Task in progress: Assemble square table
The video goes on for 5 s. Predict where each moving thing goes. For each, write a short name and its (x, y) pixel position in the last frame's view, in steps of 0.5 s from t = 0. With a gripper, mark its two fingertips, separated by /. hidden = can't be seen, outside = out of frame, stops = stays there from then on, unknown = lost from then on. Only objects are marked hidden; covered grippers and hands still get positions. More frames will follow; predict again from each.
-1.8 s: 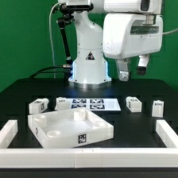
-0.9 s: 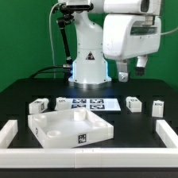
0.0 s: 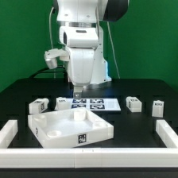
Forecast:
white square tabletop: (70, 127) (70, 127) (70, 127) (67, 131) (67, 131) (96, 133) (121, 136) (126, 136) (128, 136) stops
gripper: (76, 97)/(71, 89) (62, 112)/(57, 102) (59, 121)/(55, 112) (57, 118)/(56, 116) (57, 117)/(56, 116) (83, 119)/(83, 118) (113, 123)/(113, 122) (120, 123)/(119, 122) (120, 127)/(118, 119) (121, 130)/(118, 116) (121, 130)/(118, 115)

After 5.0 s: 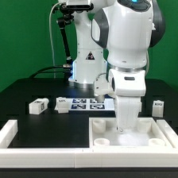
white table leg: (158, 108) (158, 108) (158, 108) (158, 108) (158, 108) (158, 108) (158, 108) (159, 108) (160, 108) (157, 103) (150, 87)
gripper: (121, 130)/(118, 115) (131, 109)/(138, 99) (134, 105)/(150, 98) (144, 104)/(167, 103) (145, 104)/(169, 104) (146, 105)/(169, 106) (148, 107)/(171, 109) (154, 109)/(172, 110) (158, 109)/(168, 110) (153, 103)/(164, 103) (144, 85)/(155, 84)

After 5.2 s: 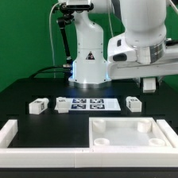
white square tabletop: (128, 136) (128, 136) (128, 136) (128, 136) (128, 136) (128, 136) (129, 135) (132, 135) stops
white table leg: (149, 84) (148, 76) (149, 86) (156, 95) (156, 101) (158, 117) (160, 123) (162, 125) stops
gripper: (144, 85)/(155, 84) (141, 74)/(154, 72) (141, 85)/(154, 83) (149, 88)/(162, 86) (151, 93)/(165, 91) (150, 111)/(164, 110) (153, 116)/(166, 115) (155, 119)/(169, 117) (148, 120)/(176, 117) (146, 120)/(176, 116) (142, 115)/(174, 111)

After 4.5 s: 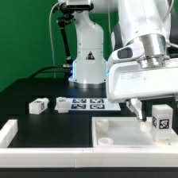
gripper: (146, 120)/(176, 116) (142, 115)/(174, 111) (150, 122)/outside (157, 121)/(172, 120) (154, 121)/(168, 123) (157, 120)/(166, 125) (152, 120)/(176, 125) (150, 120)/outside (151, 120)/outside (156, 120)/(172, 120) (163, 119)/(172, 123)

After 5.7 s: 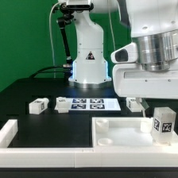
gripper: (151, 118)/outside (146, 122)/outside (153, 122)/(172, 120) (151, 121)/(165, 123) (156, 119)/(161, 123) (152, 117)/(169, 124) (146, 119)/(176, 123) (154, 120)/(173, 121) (157, 119)/(169, 122) (166, 121)/(170, 127) (155, 123)/(176, 130)

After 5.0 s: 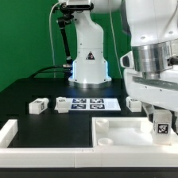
white table leg: (162, 128) (162, 129) (162, 129) (163, 129) (164, 129) (161, 129) (162, 129) (162, 129) (162, 129) (160, 129) (158, 129)
gripper: (155, 123)/(176, 130) (148, 124)/outside (151, 122)/outside (153, 122)/(166, 125) (158, 121)/(159, 126) (158, 120)/(163, 126) (151, 120)/(176, 127) (152, 123)/outside (158, 123)/(172, 126) (164, 123)/(169, 129) (167, 123)/(167, 129)

